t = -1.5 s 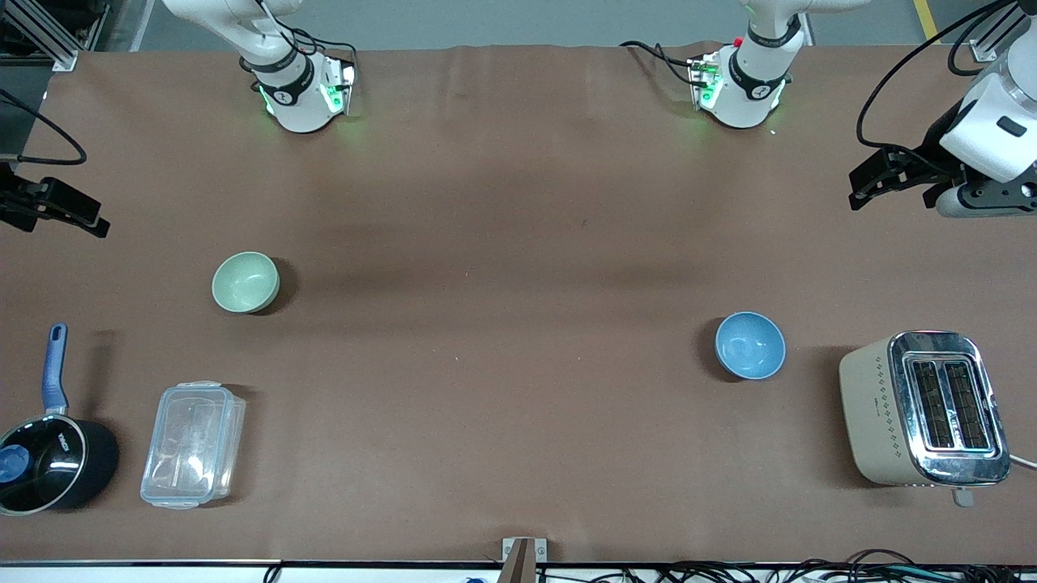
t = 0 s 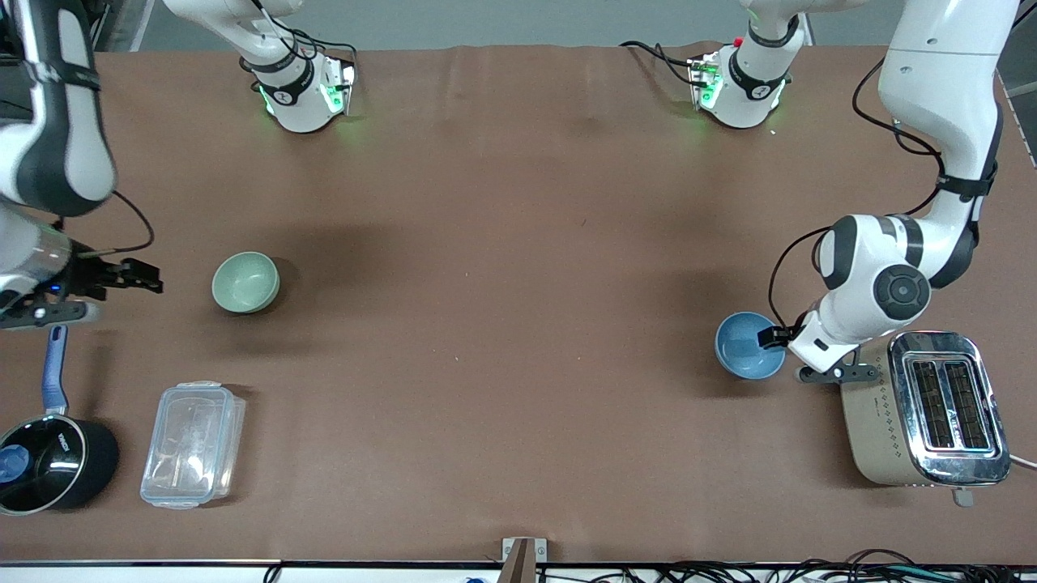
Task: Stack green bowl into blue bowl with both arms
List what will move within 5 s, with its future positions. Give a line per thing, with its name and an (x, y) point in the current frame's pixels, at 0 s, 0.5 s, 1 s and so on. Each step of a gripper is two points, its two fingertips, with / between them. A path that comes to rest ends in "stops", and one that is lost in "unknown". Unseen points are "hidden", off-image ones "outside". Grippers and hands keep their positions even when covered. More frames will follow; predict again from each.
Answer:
green bowl: (245, 282) (245, 282) (245, 282) (248, 279) (235, 269) (277, 266) (374, 268) (467, 268) (510, 264) (509, 269) (504, 278)
blue bowl: (750, 345) (715, 341) (679, 336) (576, 311) (505, 294) stops
robot's left gripper: (768, 346)/(813, 344) (775, 347)/(794, 346) (735, 345)/(737, 345) (598, 307)/(601, 307) (527, 287)/(529, 287) (513, 292)/(531, 288) (589, 339)/(636, 324) (761, 331)/(820, 319) (854, 260)/(927, 257) (888, 202)/(962, 202) (885, 196)/(958, 196)
robot's right gripper: (104, 295)/(157, 288) (171, 292)/(215, 287) (194, 290)/(230, 286) (219, 288)/(224, 288) (214, 279)/(217, 279) (228, 274)/(232, 273) (364, 280)/(368, 280) (462, 273)/(466, 273) (478, 270)/(482, 270) (479, 275)/(482, 274) (468, 287)/(471, 287)

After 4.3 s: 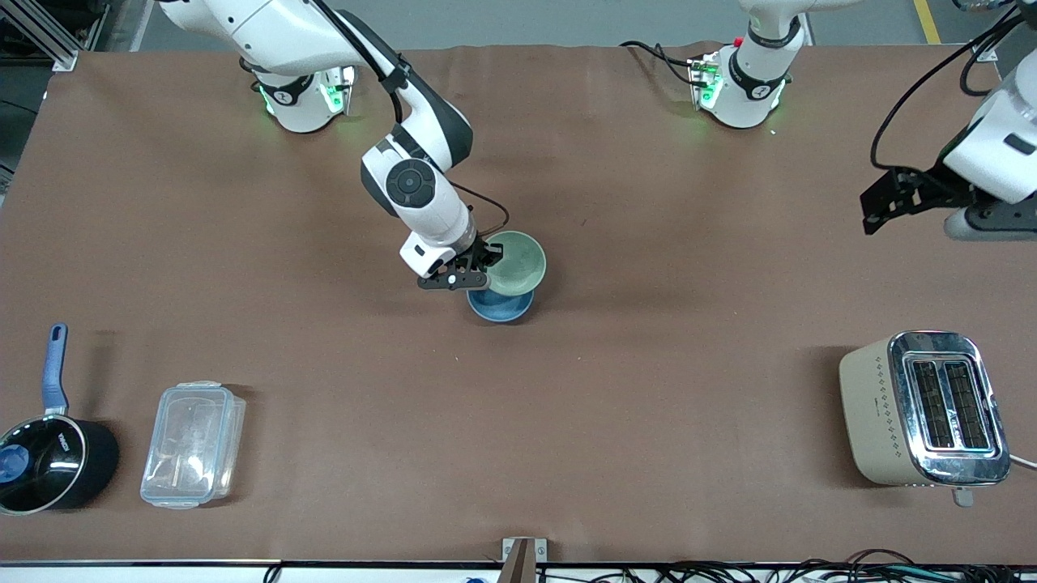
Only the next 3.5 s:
green bowl: (512, 262) (505, 275) (502, 280) (499, 285) stops
robot's left gripper: (869, 229)/(945, 229) (891, 195)/(964, 195) (885, 196)/(958, 196) (885, 196)/(957, 196) (875, 195)/(947, 196) (873, 193)/(946, 194) stops
robot's right gripper: (480, 269)/(483, 269) (474, 280)/(478, 280) (468, 288)/(472, 288) (465, 288)/(473, 288) (452, 286)/(491, 286) (314, 282)/(368, 293) (113, 236)/(175, 258) (28, 225)/(96, 230)

